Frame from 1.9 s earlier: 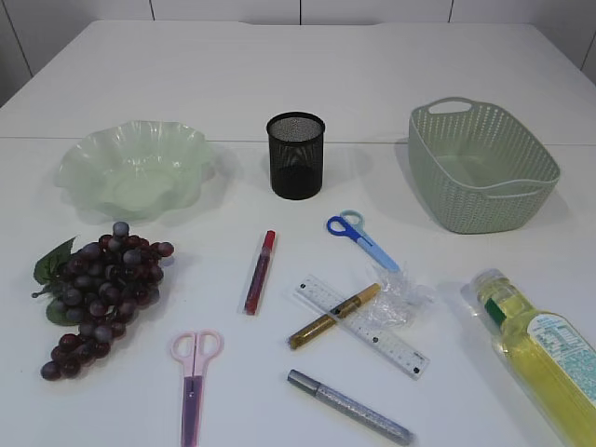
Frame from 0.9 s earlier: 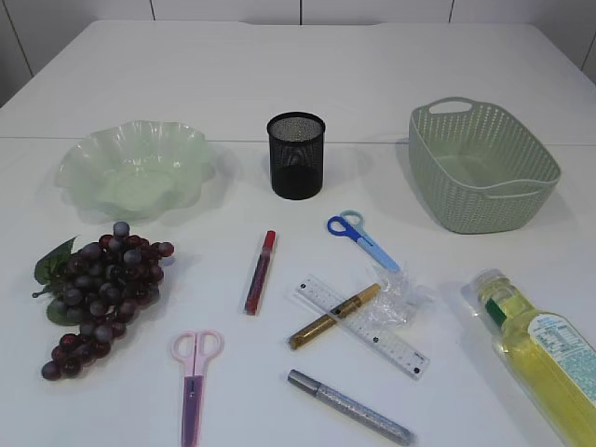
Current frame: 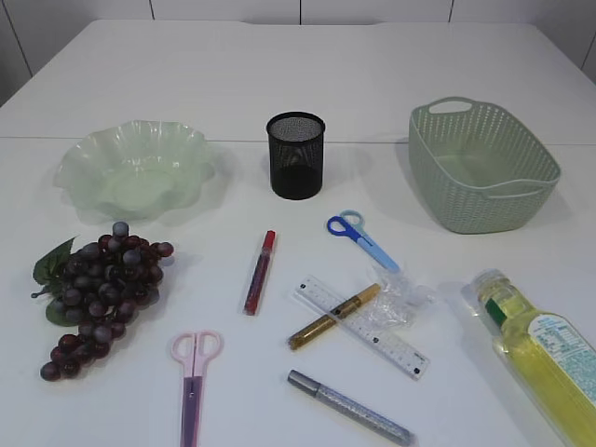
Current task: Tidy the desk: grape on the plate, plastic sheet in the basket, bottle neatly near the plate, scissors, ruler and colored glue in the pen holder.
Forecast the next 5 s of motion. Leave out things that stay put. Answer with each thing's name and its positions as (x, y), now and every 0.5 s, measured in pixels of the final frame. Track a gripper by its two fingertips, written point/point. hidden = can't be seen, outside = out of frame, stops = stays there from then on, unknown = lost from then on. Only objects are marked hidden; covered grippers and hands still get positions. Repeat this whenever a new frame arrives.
bunch of purple grapes: (102, 293) (102, 293) (102, 293) (102, 293) (102, 293) (102, 293) (102, 293) (102, 294) (97, 295) (95, 267) (78, 173)
robot's left gripper: outside outside outside outside/(17, 254) (28, 261)/(86, 253) (89, 270)/(143, 255) (100, 294)/(151, 278) (104, 305)/(152, 291) (119, 305)/(134, 301) (104, 259)/(118, 255) (44, 144)/(59, 138)

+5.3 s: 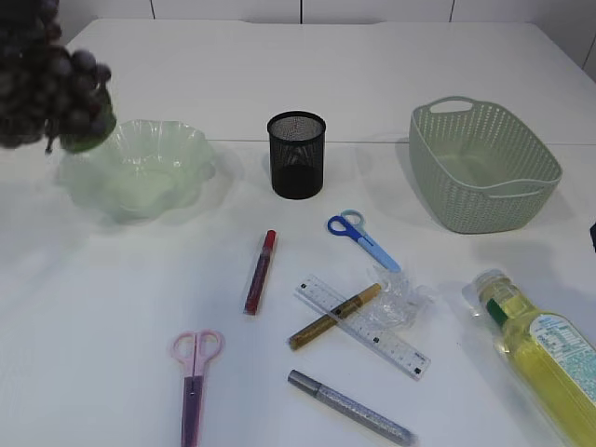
bunch of purple grapes: (54, 96) (115, 73) (111, 120) (119, 147) (140, 166) (145, 170) stops
crumpled clear plastic sheet: (399, 299) (399, 299) (399, 299) (399, 299) (399, 299) (399, 299) (399, 299) (398, 299) (397, 300) (397, 294) (400, 242)
robot's left gripper: (12, 33)/(27, 25) outside (111, 93)/(123, 91) (93, 113)/(133, 106) (62, 142)/(102, 141) (26, 168)/(60, 172) outside/(28, 212) outside/(1, 275) outside/(3, 273) stops
robot's right gripper: outside outside outside outside (583, 263)/outside (473, 249)/(523, 242) (379, 256)/(421, 239) (385, 297)/(423, 277) (388, 310)/(416, 294) (402, 302)/(403, 302) (404, 242)/(405, 241)

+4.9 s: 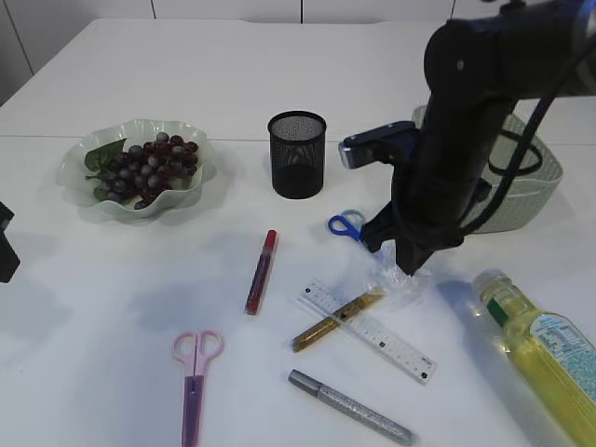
crumpled clear plastic sheet: (399, 274) (409, 145) (489, 105) (473, 180) stops
robot's left gripper: outside/(6, 272) outside/(8, 271) outside/(8, 271) outside/(10, 270) outside/(19, 265) outside/(11, 268) outside/(12, 293) outside/(17, 285) outside/(27, 276) stops
robot's right gripper: (405, 269)/(406, 268) (419, 141)/(420, 140) (520, 82)/(521, 81) (486, 113)/(529, 107) (496, 131)/(546, 125) (528, 110)/(584, 105) (591, 198)/outside outside outside (565, 376)/outside (535, 364)/(588, 340)

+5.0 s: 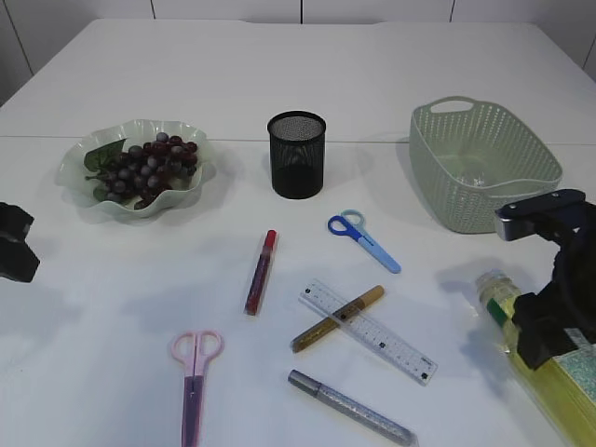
bottle of yellow liquid: (548, 363) (548, 363) (548, 360) (547, 340) (471, 251) (397, 148) (387, 125) (383, 113) (381, 91) (379, 80) (373, 84)
robot's left gripper: outside/(29, 271) outside/(30, 271) outside/(30, 271) outside/(30, 271) outside/(30, 271) (12, 237)/(42, 236) (147, 198)/(167, 204) (233, 126)/(236, 132) (256, 69)/(261, 59) (275, 100)/(285, 90) (323, 103)/(340, 92)
robot's right gripper: (533, 363)/(585, 340) (516, 371)/(566, 349) (521, 366)/(558, 349) (519, 334)/(558, 321) (410, 231)/(438, 223) (356, 120)/(373, 111) (351, 61)/(365, 60) (349, 58)/(361, 55) (350, 24)/(362, 21) (350, 4)/(362, 3) (342, 7)/(353, 6)

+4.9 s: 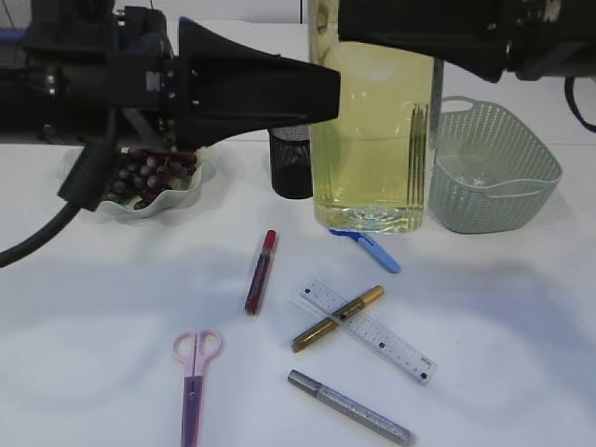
bottle of yellow liquid: (373, 84) (374, 84) (375, 89) (374, 86) (374, 86) (375, 94) (378, 113) (377, 111) (376, 110) (375, 111) (333, 93)
robot's left gripper: (316, 106)/(333, 96) (342, 109)/(355, 98) (375, 144)/(394, 142) (416, 136)/(440, 138) (418, 135)/(439, 139) (421, 132)/(438, 137) (418, 156)/(434, 168) (418, 154)/(435, 166) (417, 154)/(434, 166) (416, 156)/(433, 168) (373, 135)/(386, 143)
robot's right gripper: (343, 6)/(354, 6) (342, 8)/(353, 7) (341, 12)/(353, 11) (341, 7)/(353, 8) (341, 8)/(353, 9) (340, 9)/(354, 9) outside outside outside outside outside

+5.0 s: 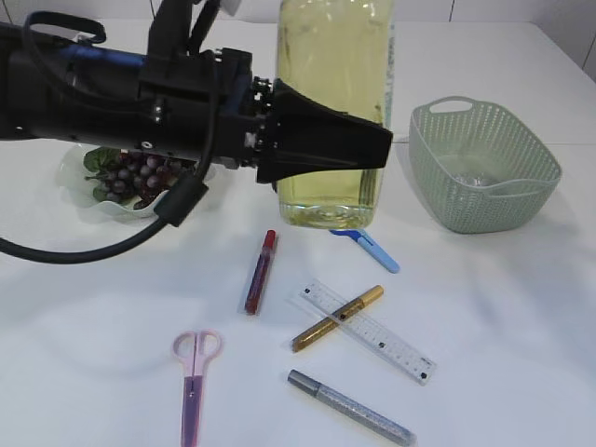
bottle of yellow liquid: (333, 93) (220, 73) (190, 89) (201, 117) (219, 165) (206, 193) (198, 204) (188, 201) stops
robot's left gripper: (373, 135)/(386, 143) (249, 108)/(262, 122) (216, 117)/(229, 133) (225, 154)/(237, 169) (242, 190)/(249, 212) (225, 214)/(232, 235) (223, 229)/(230, 250) (210, 222)/(218, 242) (210, 221)/(218, 243) (211, 211)/(221, 239) (207, 181)/(218, 211)

